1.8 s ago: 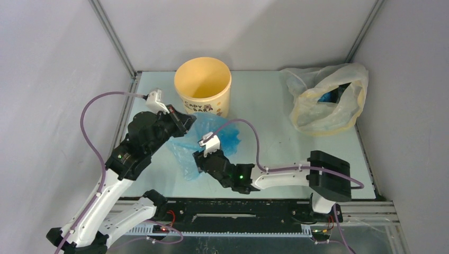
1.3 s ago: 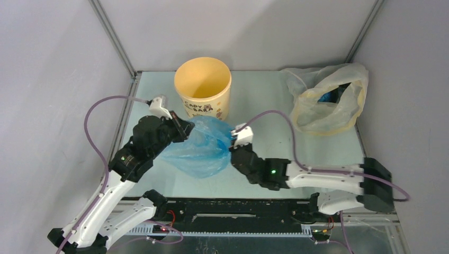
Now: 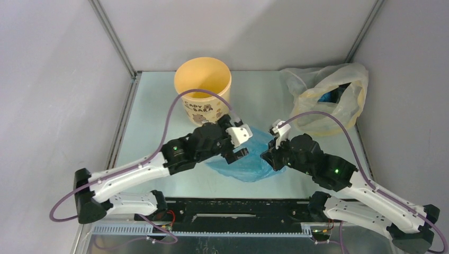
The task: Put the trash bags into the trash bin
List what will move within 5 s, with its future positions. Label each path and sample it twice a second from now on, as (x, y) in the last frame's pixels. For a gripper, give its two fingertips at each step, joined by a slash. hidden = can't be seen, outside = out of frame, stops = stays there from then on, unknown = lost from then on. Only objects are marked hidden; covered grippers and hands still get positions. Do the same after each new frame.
blue plastic trash bag: (246, 156) (243, 156) (242, 156) (240, 159) (237, 163) (235, 162) (238, 164) (242, 164) (247, 158) (249, 155) (252, 146)
robot's left gripper: (233, 127)/(244, 148) (246, 134)/(246, 134) (237, 120)/(237, 120) (238, 128)/(238, 128) (243, 130)/(243, 130) (242, 129)/(242, 129) (242, 133)/(242, 133) (252, 138)/(252, 138) (265, 141)/(265, 141) (274, 135)/(274, 135) (260, 111)/(260, 111)
robot's right gripper: (261, 155)/(261, 155) (266, 154)/(267, 153) (270, 148)/(282, 142) (257, 156)/(257, 156) (234, 160)/(234, 160) (233, 167)/(233, 167) (238, 166)/(238, 166) (243, 148)/(243, 148) (238, 139)/(238, 139) (229, 146)/(229, 146) (233, 148)/(233, 148)

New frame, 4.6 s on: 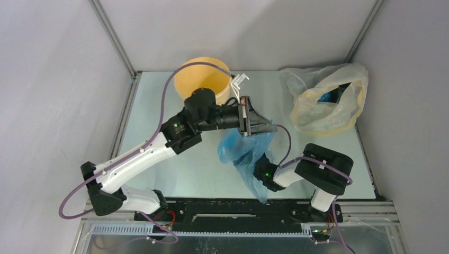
blue plastic trash bag: (249, 154) (253, 143) (245, 110) (220, 79) (214, 83) (212, 97) (215, 105) (211, 105) (222, 116) (245, 137) (257, 123)
yellow trash bin: (203, 90) (203, 90) (203, 90) (203, 90) (203, 90) (205, 92) (208, 96) (206, 95) (225, 111) (240, 133) (241, 134)
robot's left gripper: (277, 128)/(277, 128) (252, 108)/(252, 108) (221, 76)/(221, 76) (193, 31)/(193, 31) (182, 27)/(182, 27) (183, 60)/(183, 60) (192, 76)/(192, 76) (194, 81)/(194, 81) (210, 89)/(210, 89) (223, 104)/(223, 104) (225, 76)/(225, 76)
robot's right gripper: (229, 149)/(229, 149) (235, 144)/(235, 144) (229, 106)/(229, 106) (207, 75)/(207, 75) (208, 85)/(208, 85) (214, 103)/(214, 103) (220, 114)/(220, 114) (214, 111)/(214, 111) (228, 129)/(228, 129) (246, 144)/(246, 144) (257, 120)/(257, 120)

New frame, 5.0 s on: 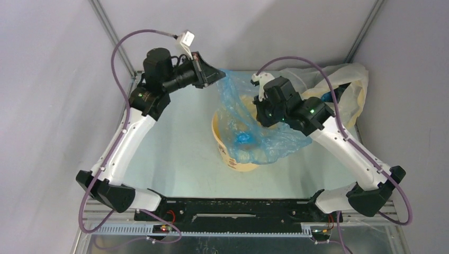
blue plastic trash bag: (258, 122) (258, 93) (257, 109) (252, 109) (249, 112) (244, 112) (237, 112) (230, 111) (231, 116) (238, 122) (241, 128)
robot's left gripper: (225, 73)/(225, 73) (221, 50)/(221, 50) (215, 79)/(215, 79) (208, 82)/(208, 82) (208, 87)/(208, 87) (204, 90)/(204, 90) (197, 95)/(197, 95) (188, 97)/(188, 97) (192, 101)/(192, 101) (202, 108)/(202, 108) (197, 128)/(197, 128)
robot's right gripper: (258, 117)/(258, 117) (264, 93)/(264, 93) (263, 119)/(267, 117) (262, 122)/(274, 114) (276, 115)/(296, 104) (281, 124)/(281, 124) (246, 114)/(246, 114) (227, 116)/(227, 116) (240, 122)/(240, 122) (260, 126)/(260, 126) (276, 134)/(277, 134)

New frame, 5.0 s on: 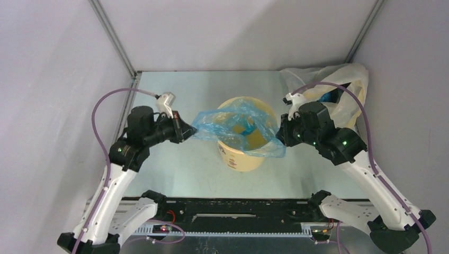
robot's left gripper: (197, 129)/(197, 129) (198, 144)/(198, 144) (198, 142)/(198, 142) (192, 141)/(192, 141) (192, 144)/(192, 144) (192, 128)/(199, 127) (185, 125)/(194, 125) (192, 119)/(201, 122) (197, 117)/(206, 121) (198, 116)/(207, 121) (207, 120)/(207, 120)
robot's right gripper: (277, 135)/(278, 134) (274, 140)/(291, 134) (272, 153)/(282, 149) (279, 153)/(279, 153) (285, 146)/(286, 146) (281, 130)/(294, 130) (283, 134)/(298, 128) (267, 130)/(278, 118) (256, 128)/(264, 119) (260, 122)/(260, 122) (265, 118)/(265, 118)

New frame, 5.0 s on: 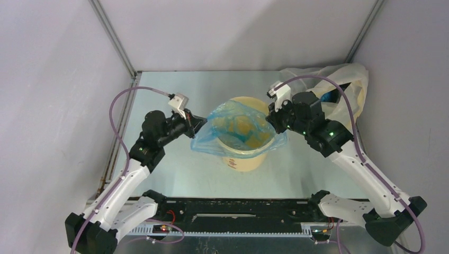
robot's left gripper: (206, 119)/(206, 119) (207, 109)/(207, 109) (214, 103)/(214, 103) (220, 99)/(220, 99) (222, 100)/(222, 100) (221, 106)/(221, 106) (220, 108)/(221, 108) (220, 112)/(220, 112) (215, 112)/(219, 111) (190, 107)/(201, 106) (193, 129)/(201, 129)
robot's right gripper: (267, 117)/(267, 117) (277, 108)/(277, 108) (279, 106)/(279, 106) (276, 107)/(276, 107) (271, 111)/(271, 111) (272, 116)/(272, 116) (272, 117)/(272, 117) (272, 122)/(272, 122) (272, 123)/(276, 123) (286, 107)/(292, 107) (248, 121)/(248, 121)

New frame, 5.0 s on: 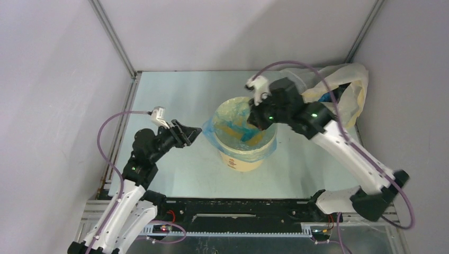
robot's left gripper: (193, 129)/(201, 129) (202, 135)/(207, 134) (206, 140)/(208, 140) (207, 139)/(210, 139) (201, 137)/(209, 136) (197, 135)/(206, 135) (198, 136)/(207, 136) (198, 136)/(207, 136) (200, 137)/(208, 136) (202, 137)/(209, 137) (205, 137)/(212, 137)
robot's right gripper: (249, 120)/(249, 120) (245, 135)/(245, 135) (248, 148)/(248, 148) (247, 152)/(247, 152) (248, 159)/(248, 159) (246, 158)/(246, 158) (239, 163)/(253, 151) (242, 160)/(249, 154) (244, 154)/(246, 153) (244, 151)/(244, 151) (233, 163)/(233, 163)

